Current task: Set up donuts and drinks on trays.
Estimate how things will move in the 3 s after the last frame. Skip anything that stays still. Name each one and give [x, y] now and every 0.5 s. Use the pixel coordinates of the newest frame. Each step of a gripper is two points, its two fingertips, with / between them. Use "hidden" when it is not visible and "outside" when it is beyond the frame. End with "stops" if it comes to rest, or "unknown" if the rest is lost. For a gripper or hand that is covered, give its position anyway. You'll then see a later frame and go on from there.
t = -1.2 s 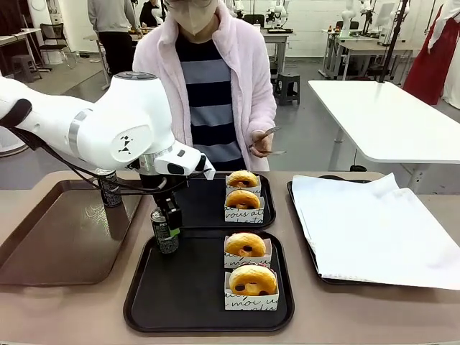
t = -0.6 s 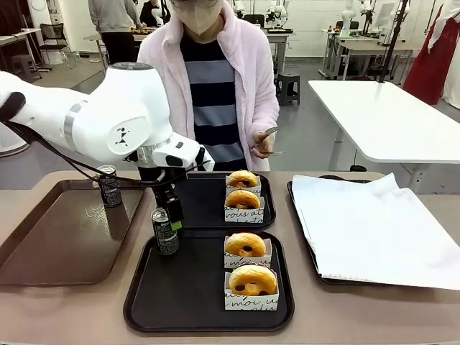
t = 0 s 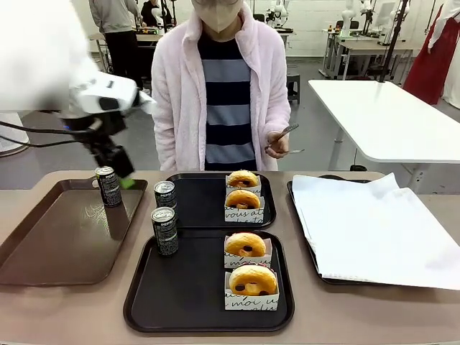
robot's left gripper: [132, 186]/[111, 167] [66, 181]/[33, 171] [54, 183]/[19, 178] [56, 179]/[21, 175] outside outside outside

